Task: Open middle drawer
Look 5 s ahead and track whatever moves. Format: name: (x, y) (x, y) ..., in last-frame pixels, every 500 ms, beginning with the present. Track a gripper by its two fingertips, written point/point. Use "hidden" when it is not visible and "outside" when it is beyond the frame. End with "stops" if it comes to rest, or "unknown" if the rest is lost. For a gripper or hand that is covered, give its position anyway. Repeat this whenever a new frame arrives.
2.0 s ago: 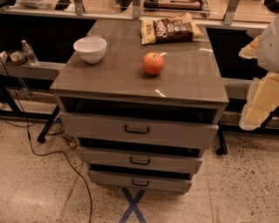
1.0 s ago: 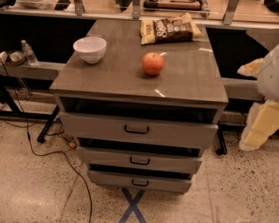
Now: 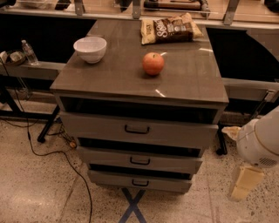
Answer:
robot gripper: (223, 130)/(234, 198) (218, 141)/(224, 206) (212, 152)/(214, 213) (202, 158)/(196, 215) (187, 159)/(179, 211) (183, 159)/(173, 207) (177, 156)/(163, 199) (176, 153)/(160, 193) (174, 150)/(157, 187) (172, 149)/(156, 181) (169, 152)/(158, 174)

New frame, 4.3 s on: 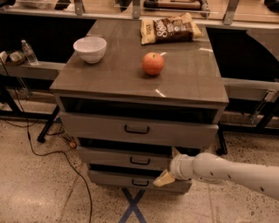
gray drawer with black handle: (139, 156) (139, 158) (139, 159) (139, 160) (138, 162) stops
robot gripper: (173, 148)/(155, 184) (170, 151)/(158, 177) (167, 154)/(160, 170) (165, 157)/(162, 166) (165, 162)/(163, 168) (166, 167)/(166, 171) (172, 171)/(172, 174) (178, 174)/(178, 177) (177, 171)/(177, 175) (172, 168)/(172, 171) (165, 160)/(164, 164)

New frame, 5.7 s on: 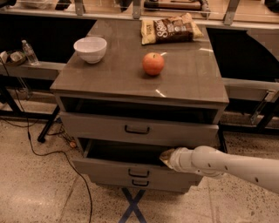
gray drawer with black handle: (138, 163) (138, 164) (138, 166) (137, 171) (136, 178) stops
robot gripper: (161, 155)/(160, 158) (165, 159)/(164, 162) (170, 165)/(170, 168) (172, 175)/(172, 178) (176, 188)/(175, 192) (179, 194)/(178, 197) (182, 202)/(181, 206) (181, 198)/(180, 202) (178, 185)/(177, 189) (166, 176)/(166, 180) (162, 177)/(161, 181)

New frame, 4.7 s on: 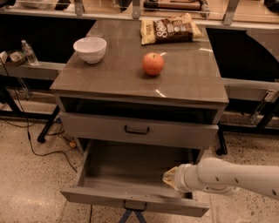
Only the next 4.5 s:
robot gripper: (164, 176)/(163, 180) (161, 178)/(160, 182) (162, 182)/(161, 185) (166, 187)/(165, 191) (168, 192)/(167, 196) (170, 197)/(169, 201) (171, 181)/(170, 185) (183, 154)/(182, 158) (211, 138)/(210, 142) (228, 132)/(227, 135)

